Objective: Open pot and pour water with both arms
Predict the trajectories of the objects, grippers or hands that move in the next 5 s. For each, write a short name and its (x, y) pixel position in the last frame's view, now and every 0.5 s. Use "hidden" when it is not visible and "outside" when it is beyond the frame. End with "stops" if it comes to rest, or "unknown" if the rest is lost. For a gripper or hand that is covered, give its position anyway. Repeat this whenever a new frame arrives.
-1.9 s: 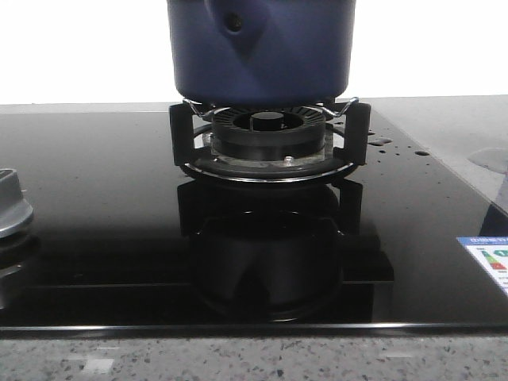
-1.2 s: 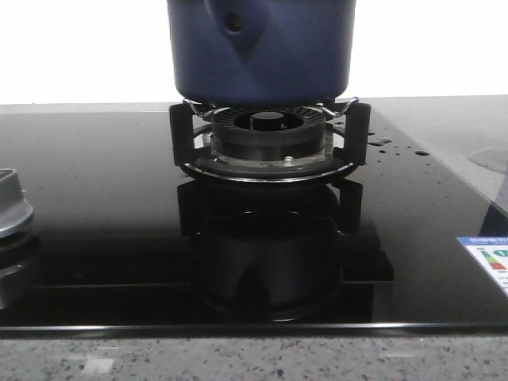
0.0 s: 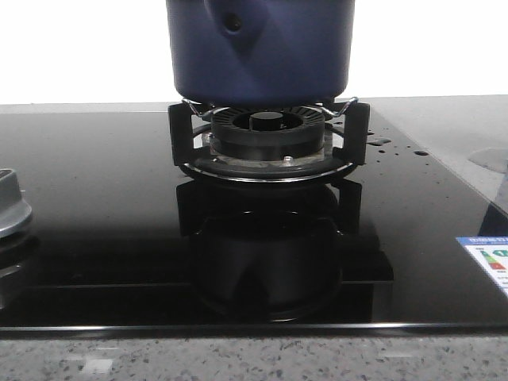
dark blue pot: (261, 48) (261, 48) (261, 48) (261, 48) (261, 48) (261, 47) (262, 46) (266, 47) (271, 47) stops

